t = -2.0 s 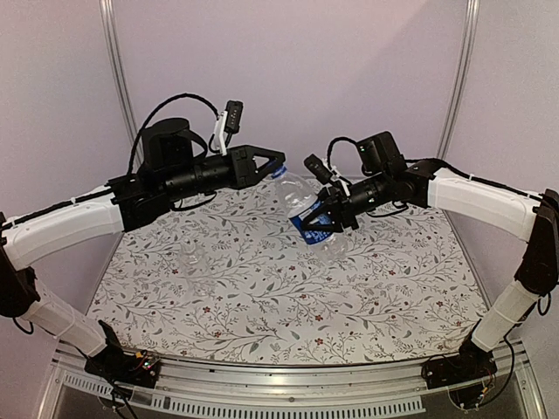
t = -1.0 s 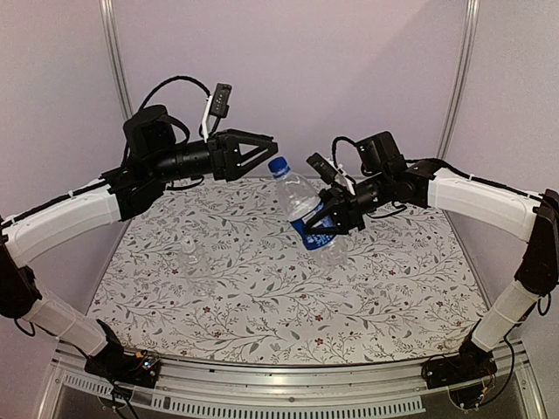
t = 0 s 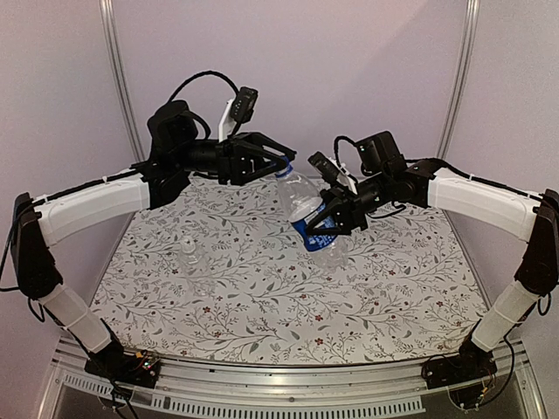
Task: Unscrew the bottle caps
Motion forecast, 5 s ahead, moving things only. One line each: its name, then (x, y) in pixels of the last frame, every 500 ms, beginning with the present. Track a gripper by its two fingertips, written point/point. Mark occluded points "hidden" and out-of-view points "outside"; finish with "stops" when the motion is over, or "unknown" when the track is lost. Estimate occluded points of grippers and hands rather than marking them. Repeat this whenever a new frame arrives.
blue-labeled plastic bottle: (313, 219) (312, 220) (312, 219) (311, 218) (308, 213) (310, 209) (314, 208) (319, 207) (323, 204) stops
blue bottle cap: (282, 166) (280, 168) (278, 168) (277, 167) (267, 154) (254, 147) (259, 176) (264, 205) (275, 224) (285, 242) (286, 251)
robot's left gripper: (292, 155)/(285, 162) (290, 156)/(286, 161) (289, 155)/(285, 159) (286, 154)/(283, 157) (277, 146)/(278, 146) (257, 135)/(263, 133) (249, 164)/(256, 165) (264, 203)/(270, 205) (275, 224)/(281, 226) (285, 242)/(291, 244) (285, 248)/(291, 250)
robot's right gripper: (306, 232)/(300, 224) (305, 233)/(299, 225) (305, 233)/(299, 225) (304, 232)/(299, 225) (299, 222)/(297, 215) (299, 220)/(299, 214) (303, 217)/(303, 211) (310, 216)/(310, 209) (315, 212)/(315, 206) stops

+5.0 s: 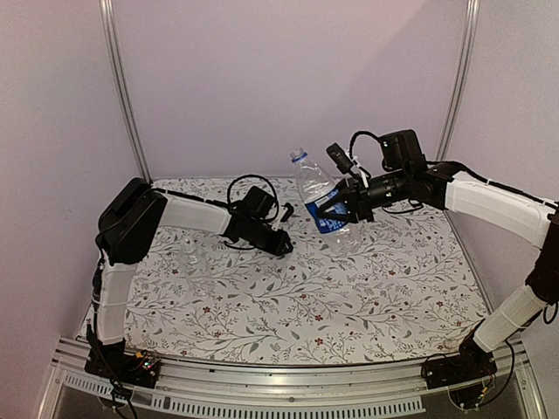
blue-labeled plastic bottle: (326, 204) (332, 203) (340, 201) (341, 201) (337, 206) (336, 207) (336, 209) (336, 213) (318, 214) (289, 211) (278, 215)
robot's left gripper: (285, 248)/(291, 250) (281, 237)/(297, 243) (274, 170)/(294, 176) (291, 145)/(301, 151) (316, 150)/(322, 154) (320, 153)/(323, 155) (321, 155)/(323, 156) (320, 158)/(322, 160) (306, 160)/(309, 162) (282, 164)/(289, 167) (279, 176)/(286, 180)
robot's right gripper: (318, 213)/(317, 207) (323, 211)/(323, 205) (333, 208)/(335, 202) (331, 209)/(332, 202) (326, 216)/(326, 208) (326, 216)/(326, 209) (327, 218)/(326, 211) (326, 221)/(327, 210) (324, 221)/(331, 205) (328, 212)/(340, 200) (328, 212)/(341, 200)

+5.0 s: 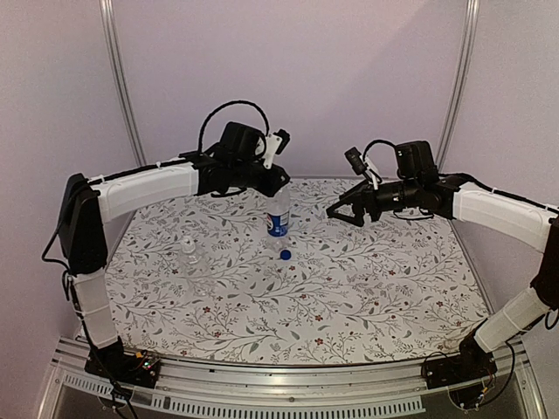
clear unlabeled plastic bottle: (196, 268) (196, 268) (196, 268) (196, 268) (196, 268) (196, 268) (197, 268) (201, 268) (225, 253) (275, 217) (296, 215)
white bottle cap: (187, 241) (187, 241) (187, 241) (187, 241) (187, 241) (187, 241) (187, 241) (191, 241) (212, 226) (254, 184) (272, 178)
robot's left gripper: (279, 176)/(286, 180) (276, 177)/(283, 180) (267, 183)/(290, 193) (254, 175)/(284, 185) (192, 207)/(224, 211) (175, 245)/(201, 247) (177, 242)/(193, 244) (186, 241)/(195, 243) (206, 228)/(213, 230) (250, 184)/(254, 186) (269, 179)/(272, 181)
robot's right gripper: (328, 212)/(341, 200) (328, 212)/(341, 200) (328, 212)/(341, 200) (328, 214)/(341, 202) (329, 212)/(345, 202) (330, 217)/(348, 209) (329, 219)/(346, 211) (328, 221)/(346, 214) (327, 214)/(344, 206) (305, 221)/(312, 199) (296, 232)/(300, 204)

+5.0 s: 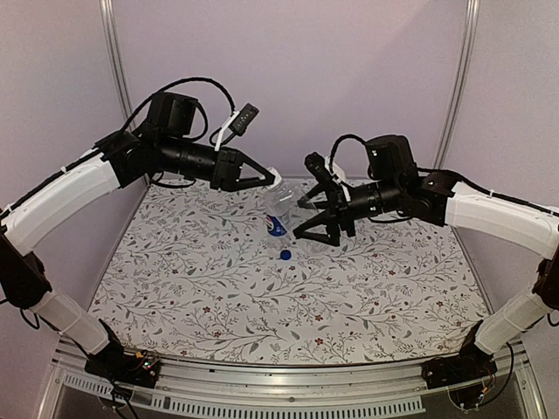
clear unlabeled plastic bottle: (297, 215) (299, 216) (299, 215) (298, 215) (296, 220) (297, 221) (297, 220) (296, 218) (296, 219) (298, 225) (300, 232)
white bottle cap: (273, 178) (276, 179) (276, 178) (276, 178) (276, 181) (278, 180) (278, 178) (278, 177) (278, 178) (278, 185) (279, 192)
robot's left gripper: (270, 178)/(273, 180) (275, 179)/(278, 181) (275, 179)/(278, 181) (277, 173)/(282, 177) (279, 161)/(278, 172) (290, 161)/(285, 171) (290, 169)/(287, 175) (287, 166)/(290, 168) (285, 171)/(292, 170) (284, 161)/(295, 165) (290, 168)/(284, 185)
robot's right gripper: (295, 233)/(299, 205) (293, 232)/(297, 207) (293, 230)/(296, 211) (291, 228)/(293, 212) (291, 234)/(288, 219) (292, 235)/(287, 222) (293, 236)/(287, 223) (289, 228)/(290, 217) (291, 229)/(295, 216) (293, 238)/(291, 225) (298, 249)/(291, 236)

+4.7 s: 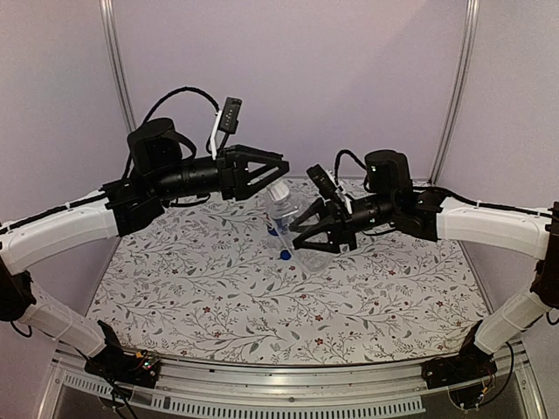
clear unlabeled plastic bottle: (299, 230) (301, 235) (302, 238) (299, 226) (298, 219) (302, 225) (303, 235) (305, 239) (302, 224) (301, 218) (303, 226)
white bottle cap: (278, 189) (280, 194) (281, 196) (279, 185) (279, 180) (282, 187) (283, 194) (283, 196) (284, 181) (283, 176) (284, 184)
robot's left gripper: (280, 159)/(287, 166) (298, 178)/(289, 195) (297, 185)/(291, 193) (291, 172)/(293, 175) (284, 171)/(295, 171) (278, 160)/(286, 168) (292, 177)/(282, 196) (297, 188)/(289, 199) (295, 173)/(296, 177) (286, 170)/(295, 170) (281, 160)/(297, 166)
robot's right gripper: (294, 243)/(291, 229) (301, 251)/(291, 238) (302, 251)/(291, 239) (293, 235)/(292, 222) (292, 229)/(295, 216) (297, 239)/(295, 226) (304, 251)/(294, 238) (305, 253)/(294, 241) (297, 239)/(293, 227) (295, 230)/(296, 218) (297, 239)/(294, 226)

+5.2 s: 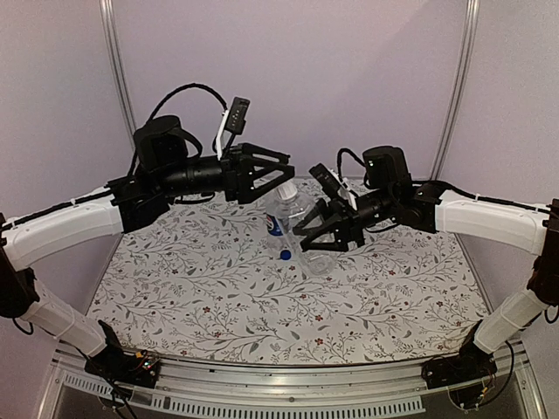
clear unlabeled plastic bottle: (304, 230) (307, 234) (308, 235) (307, 222) (307, 221) (308, 223) (311, 230) (312, 234) (309, 220) stops
white bottle cap: (286, 189) (289, 189) (288, 191) (285, 179) (286, 179) (288, 182) (291, 186) (293, 189) (288, 177) stops
robot's left gripper: (287, 159)/(293, 171) (306, 179)/(298, 192) (305, 183)/(300, 190) (297, 172)/(303, 173) (289, 170)/(308, 173) (276, 158)/(285, 172) (302, 179)/(294, 196) (302, 184)/(297, 191) (293, 172)/(296, 174) (287, 171)/(300, 172) (276, 167)/(291, 176)
robot's right gripper: (302, 245)/(295, 232) (306, 248)/(296, 236) (307, 249)/(297, 237) (298, 235)/(297, 223) (298, 233)/(299, 220) (301, 239)/(298, 226) (309, 247)/(300, 235) (310, 249)/(300, 236) (300, 234)/(298, 222) (299, 227)/(301, 215) (300, 232)/(301, 220)

